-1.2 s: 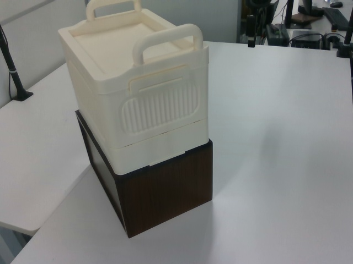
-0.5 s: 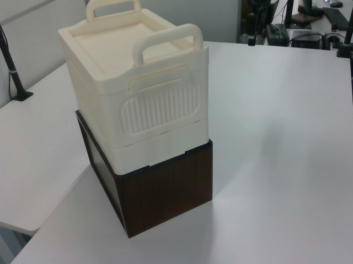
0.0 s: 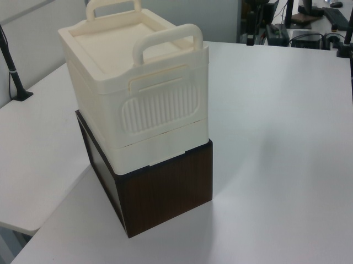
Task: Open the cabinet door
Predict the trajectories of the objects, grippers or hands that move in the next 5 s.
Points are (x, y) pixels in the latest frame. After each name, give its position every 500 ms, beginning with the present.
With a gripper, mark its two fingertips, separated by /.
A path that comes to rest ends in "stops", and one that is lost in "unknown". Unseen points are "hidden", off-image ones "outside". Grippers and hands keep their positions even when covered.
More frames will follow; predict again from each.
gripper: (257, 36)/(252, 46) (241, 47)/(245, 58) (221, 58)/(230, 71) (205, 71)/(220, 85) (203, 76)/(220, 91) (197, 77)/(211, 91) (198, 83)/(208, 92) (202, 87)/(205, 90) (212, 84)/(215, 86) (235, 56)/(245, 64) (239, 35)/(252, 42)

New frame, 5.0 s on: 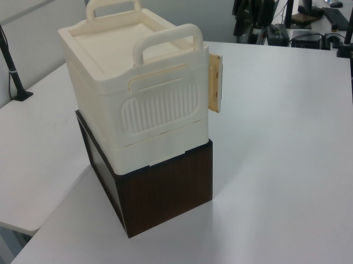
cream plastic cabinet door: (191, 70) (191, 70) (191, 70) (191, 69) (195, 67) (199, 64) (198, 56) (194, 46) (193, 45) (187, 43) (184, 42)
gripper: (239, 36)/(252, 43) (227, 30)/(247, 40) (215, 49)/(235, 60) (212, 56)/(232, 67) (214, 55)/(233, 66) (229, 41)/(248, 51) (228, 49)/(245, 58) (233, 39)/(243, 48) (240, 39)/(245, 50) (247, 35)/(247, 46) (257, 35)/(251, 48)

